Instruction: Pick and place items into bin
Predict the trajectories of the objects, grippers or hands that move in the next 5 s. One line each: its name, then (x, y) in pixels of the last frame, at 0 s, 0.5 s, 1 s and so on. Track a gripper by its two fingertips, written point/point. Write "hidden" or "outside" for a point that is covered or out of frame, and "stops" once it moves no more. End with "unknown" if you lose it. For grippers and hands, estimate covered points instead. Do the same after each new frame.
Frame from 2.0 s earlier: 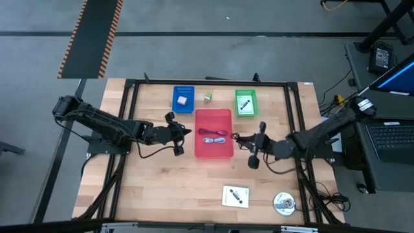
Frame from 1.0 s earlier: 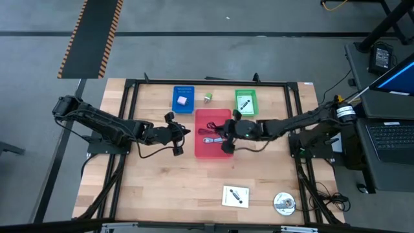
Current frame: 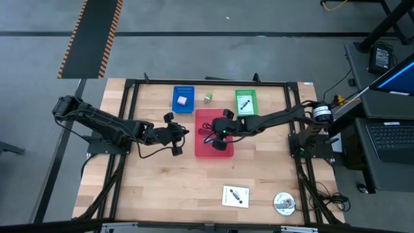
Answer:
robot's left gripper: (189, 132)/(189, 132) (189, 132)/(189, 132) (189, 132)/(189, 132) (189, 132)/(189, 132) (189, 131)/(189, 132) (190, 131)/(190, 131) (194, 120)/(195, 120) (204, 107)/(204, 107) (212, 99)/(212, 99) (212, 90)/(212, 91) (210, 85)/(212, 91)
robot's right gripper: (213, 129)/(213, 129) (212, 129)/(213, 128) (211, 131)/(212, 127) (212, 130)/(213, 127) (215, 124)/(215, 124) (227, 127)/(227, 127) (237, 125)/(237, 125) stops

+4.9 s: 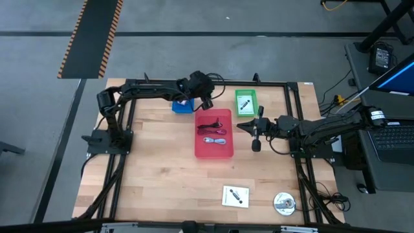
robot's left gripper: (211, 87)/(212, 92) (210, 86)/(214, 94) (206, 84)/(211, 90) (207, 89)/(212, 94) (207, 91)/(212, 96) (206, 97)/(211, 101) (207, 95)/(211, 99) stops

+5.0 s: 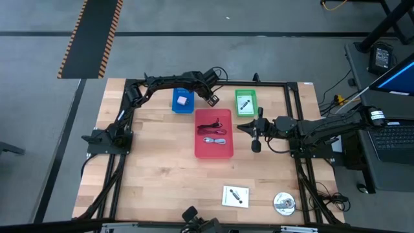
pale pink charger plug: (182, 100) (182, 100) (182, 100) (182, 100) (181, 100) (178, 100) (174, 100) stops
robot's left gripper: (208, 97)/(209, 98) (206, 96)/(210, 100) (208, 96)/(211, 100) (207, 96)/(211, 100) (205, 99)/(206, 100) (202, 99)/(202, 99) (203, 100)/(203, 100) (200, 92)/(200, 92) (189, 81)/(191, 85) (188, 79)/(191, 86) (186, 80)/(189, 87)

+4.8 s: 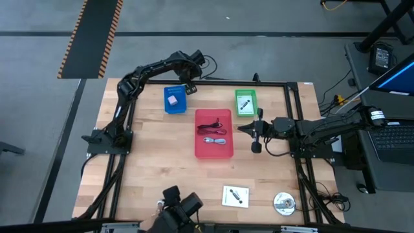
green charger plug: hidden hidden hidden hidden hidden hidden hidden (191, 89) (183, 94) (176, 95) (173, 92)
robot's left gripper: (186, 80)/(189, 87) (185, 81)/(188, 89) (184, 83)/(186, 90) (183, 85)/(185, 92) (184, 87)/(185, 92) (191, 83)/(192, 88) (194, 83)/(195, 88) (191, 92)/(192, 97) (182, 96)/(183, 101) (174, 95)/(176, 99) (170, 91)/(173, 95)

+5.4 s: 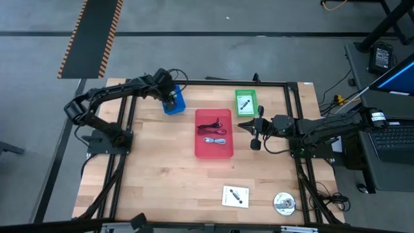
robot's left gripper: (171, 95)/(174, 100) (171, 97)/(174, 101) (172, 97)/(175, 103) (179, 98)/(181, 104) (188, 118)/(188, 125) (201, 148)/(199, 155) (209, 168)/(207, 175) (211, 169)/(208, 176) stops
robot's right gripper: (238, 125)/(238, 125) (238, 125)/(238, 125) (238, 125)/(238, 125) (238, 125)/(238, 125) (238, 125)/(238, 125) (238, 125)/(238, 125) (238, 123)/(238, 123) (238, 124)/(238, 124) (239, 141)/(239, 141) (241, 159)/(241, 159) (233, 174)/(233, 174)

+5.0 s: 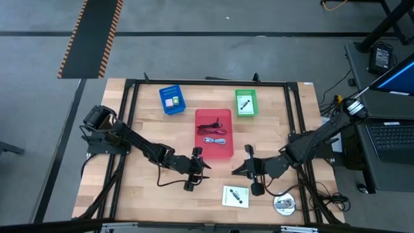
robot's left gripper: (211, 170)/(209, 178) (211, 170)/(209, 178) (214, 175)/(213, 183) (216, 185)/(214, 192) (214, 193)/(211, 202) (215, 193)/(212, 201) (214, 194)/(211, 202) (214, 194)/(211, 202) (215, 193)/(211, 202) (215, 194)/(211, 201) (214, 192)/(210, 197)
robot's right gripper: (233, 174)/(233, 174) (234, 172)/(234, 172) (244, 180)/(244, 180) (248, 195)/(248, 195) (249, 194)/(249, 193) (248, 189)/(248, 189) (248, 191)/(248, 191) (249, 191)/(249, 191) (248, 191)/(248, 191) (243, 192)/(243, 192) (243, 192)/(243, 192)

